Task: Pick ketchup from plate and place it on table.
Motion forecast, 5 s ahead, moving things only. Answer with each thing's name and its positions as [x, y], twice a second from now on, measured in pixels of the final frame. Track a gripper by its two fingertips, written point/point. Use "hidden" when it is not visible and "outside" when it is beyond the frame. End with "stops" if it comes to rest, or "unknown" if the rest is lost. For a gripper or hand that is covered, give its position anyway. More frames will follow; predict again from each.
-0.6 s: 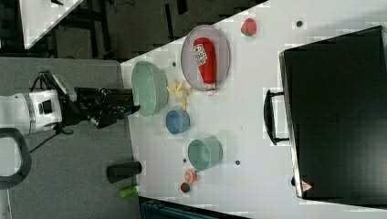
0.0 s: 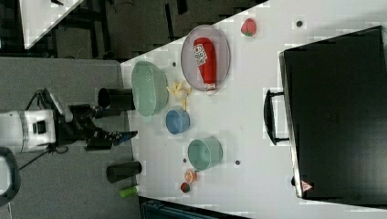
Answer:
red ketchup bottle: [206, 62] [206, 62] [206, 62] [206, 62] [206, 62] [205, 63] [203, 66] [201, 68] [180, 67] [173, 81] [198, 110]
black robot gripper: [137, 132]/[125, 113] [174, 115]/[158, 102] [196, 99]/[181, 90] [208, 84]/[197, 79] [216, 75]/[208, 70] [219, 71]/[212, 66] [216, 71]/[208, 67] [213, 72]/[204, 67] [193, 71]/[183, 66] [187, 85]/[176, 82] [211, 115]/[201, 113]

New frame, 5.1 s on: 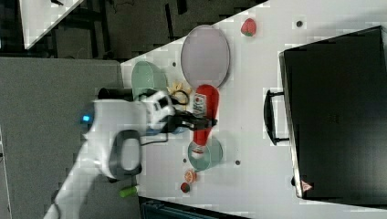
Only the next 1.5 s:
red ketchup bottle: [204, 117] [217, 121] [230, 124] [237, 126]
black robot gripper: [217, 122]/[207, 121] [222, 124]/[212, 124] [227, 125]/[217, 128] [230, 126]/[220, 129]

